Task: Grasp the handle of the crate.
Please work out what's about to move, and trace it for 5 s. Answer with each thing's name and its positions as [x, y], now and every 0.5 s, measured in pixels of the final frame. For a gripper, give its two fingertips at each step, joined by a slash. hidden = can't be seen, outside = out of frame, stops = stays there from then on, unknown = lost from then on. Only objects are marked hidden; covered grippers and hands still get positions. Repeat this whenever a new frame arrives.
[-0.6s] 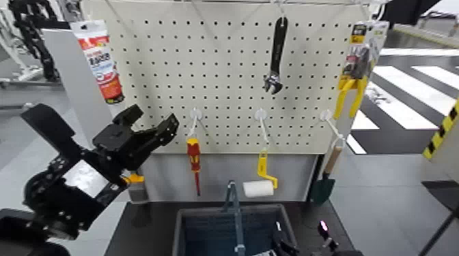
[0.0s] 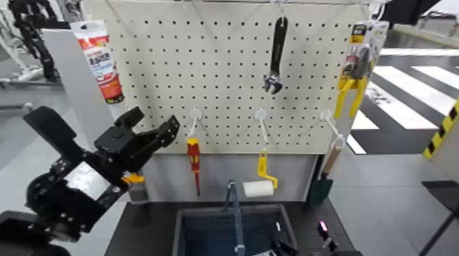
left gripper: [175, 119]/[139, 111] [184, 141]/[154, 138] [192, 162]/[169, 165] [202, 176]/[173, 185] [214, 188]/[182, 201] [228, 196]/[205, 205] [237, 199]/[220, 202] [243, 202]/[227, 206] [247, 208]/[231, 211] [251, 215]/[236, 217] [253, 217]/[238, 219]

